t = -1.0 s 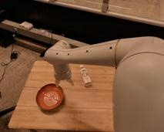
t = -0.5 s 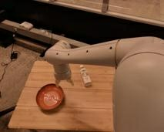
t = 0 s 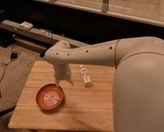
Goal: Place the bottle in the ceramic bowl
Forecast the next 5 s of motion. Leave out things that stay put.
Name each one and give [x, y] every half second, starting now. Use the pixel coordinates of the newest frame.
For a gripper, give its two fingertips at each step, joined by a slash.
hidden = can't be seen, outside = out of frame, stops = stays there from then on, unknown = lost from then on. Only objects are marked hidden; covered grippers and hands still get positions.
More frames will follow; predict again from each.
robot's right gripper: [57, 87]/[73, 86] [57, 87]/[73, 86] [57, 87]/[73, 86] [58, 87]/[74, 86] [67, 79]/[82, 78] [76, 74]/[89, 71] [83, 75]/[96, 72] [80, 77]/[92, 73] [79, 77]/[91, 73] [79, 78]/[90, 75] [79, 79]/[90, 76]

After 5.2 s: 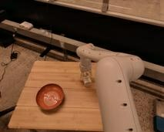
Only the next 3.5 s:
small white bottle: [86, 76] [85, 76] [84, 76] [72, 84] [64, 88] [57, 90] [53, 88] [53, 88]
robot's right gripper: [79, 80]/[90, 77] [83, 80]/[88, 79] [83, 79]/[84, 78] [72, 85]/[73, 85] [63, 93]/[64, 92] [56, 92]/[57, 91] [50, 94]/[55, 88] [47, 97]/[56, 85]

